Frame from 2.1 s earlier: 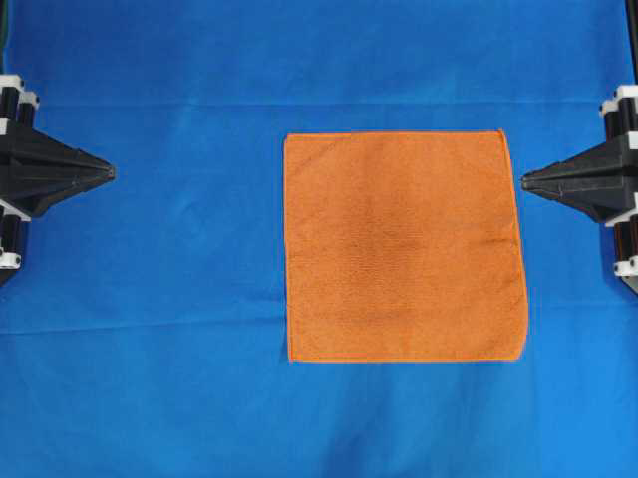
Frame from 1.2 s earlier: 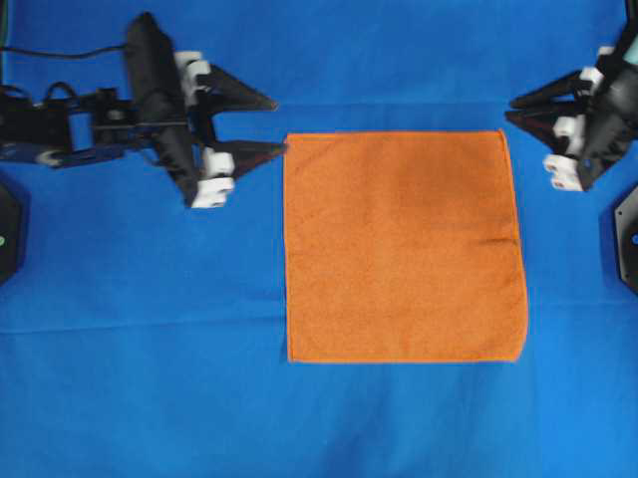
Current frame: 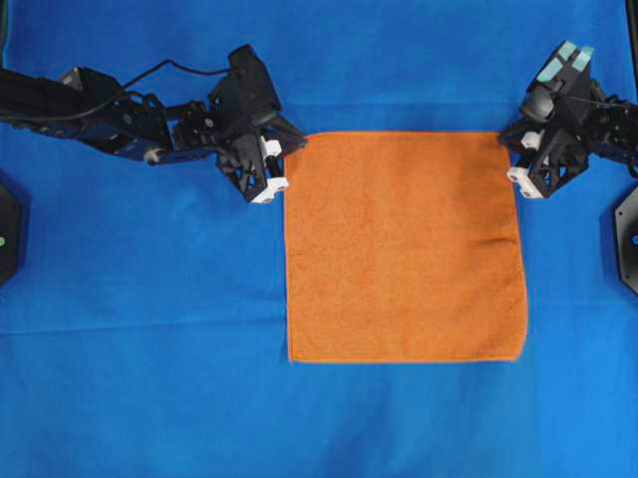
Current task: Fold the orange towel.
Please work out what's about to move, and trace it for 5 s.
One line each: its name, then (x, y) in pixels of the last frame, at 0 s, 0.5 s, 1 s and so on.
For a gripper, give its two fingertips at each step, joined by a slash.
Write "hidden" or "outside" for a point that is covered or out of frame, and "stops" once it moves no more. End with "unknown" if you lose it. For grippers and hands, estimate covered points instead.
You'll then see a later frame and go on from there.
orange towel: (404, 247) (404, 243) (405, 247) (406, 279) (406, 296) (406, 303) (408, 307) (408, 307) (408, 306) (408, 305) (409, 300)
robot's left gripper: (305, 140)/(306, 144) (307, 132)/(309, 136) (308, 143)/(310, 148) (308, 240)/(307, 245) (302, 331)/(301, 337) (298, 345)/(297, 351) (300, 336)/(290, 374) (305, 284)/(300, 321) (305, 237)/(304, 272) (293, 224)/(294, 255) (294, 247)/(294, 251)
robot's right gripper: (498, 143)/(507, 129) (502, 132)/(511, 119) (509, 141)/(519, 127) (524, 226)/(529, 211) (540, 310)/(540, 292) (534, 347)/(534, 329) (527, 374)/(526, 327) (512, 321)/(514, 266) (502, 269)/(515, 218) (498, 272)/(509, 229) (501, 260)/(505, 242)

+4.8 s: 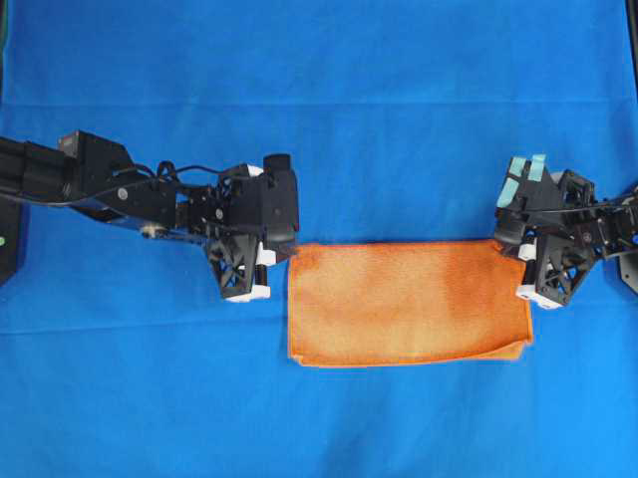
orange towel: (409, 303) (410, 296) (412, 283) (417, 259) (415, 219) (398, 180) (405, 179) (454, 188) (441, 198) (403, 209) (382, 211)
robot's left gripper: (296, 237)/(296, 252) (295, 247)/(295, 251) (292, 234)/(292, 239) (292, 235)/(292, 240) (321, 286)/(320, 292) (384, 303)/(383, 308) (402, 304)/(400, 310) (485, 318)/(483, 324) (432, 315)/(431, 320) (345, 315)/(344, 320) (339, 311)/(337, 323)
robot's right gripper: (501, 260)/(506, 242) (501, 259)/(506, 241) (511, 239)/(516, 220) (514, 236)/(519, 216) (479, 126)/(489, 108) (402, 67)/(412, 48) (402, 64)/(412, 44) (466, 68)/(478, 48) (413, 86)/(422, 67) (358, 97)/(365, 77) (351, 112)/(357, 92)

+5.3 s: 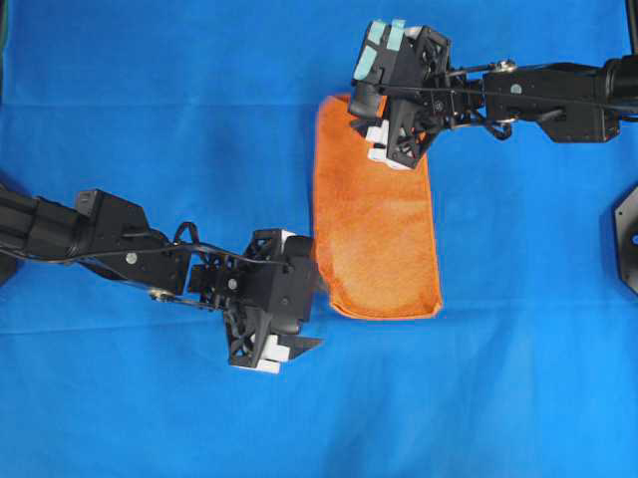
orange towel: (375, 208) (374, 208) (374, 207) (374, 207) (374, 207) (374, 204) (375, 200) (374, 196) (372, 189) (370, 190) (370, 210)
robot's left gripper: (332, 290)/(322, 344) (287, 258)/(277, 317) (232, 192)/(228, 255) (189, 185)/(183, 249) (213, 167)/(212, 230) (301, 93)/(316, 145) (314, 73)/(333, 116) (327, 97)/(329, 102) (329, 93)/(331, 98) (328, 80)/(330, 85) (331, 139)/(333, 145)
robot's right gripper: (347, 131)/(364, 73) (371, 109)/(393, 48) (458, 168)/(472, 102) (500, 214)/(503, 149) (488, 189)/(498, 125) (443, 126)/(469, 75) (406, 119)/(432, 75) (413, 114)/(422, 99) (419, 112)/(429, 97) (423, 97)/(433, 81) (423, 145)/(431, 127)

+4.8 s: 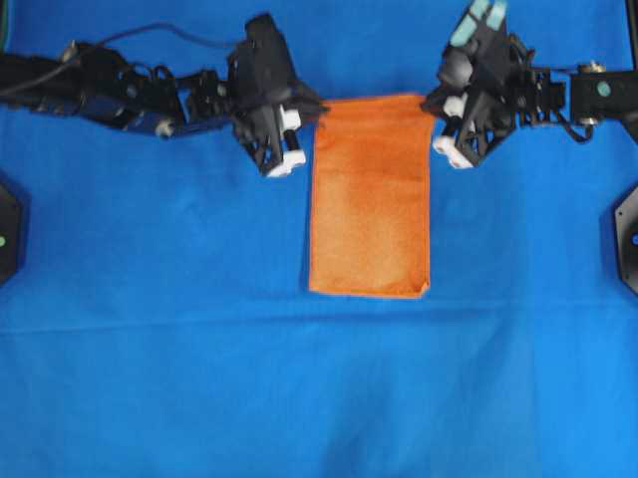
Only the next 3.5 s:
orange towel: (371, 196) (370, 230) (369, 242) stops
robot's left gripper: (328, 104)/(330, 110) (325, 208)/(325, 215) (320, 266)/(320, 272) (325, 270)/(325, 278) (316, 243)/(311, 290) (245, 220)/(238, 273) (148, 196)/(139, 253) (111, 189)/(104, 243)
robot's right gripper: (421, 111)/(431, 94) (421, 212)/(427, 192) (422, 265)/(427, 245) (412, 296)/(422, 244) (416, 305)/(423, 246) (497, 256)/(503, 191) (544, 240)/(547, 176) (545, 236)/(548, 173)

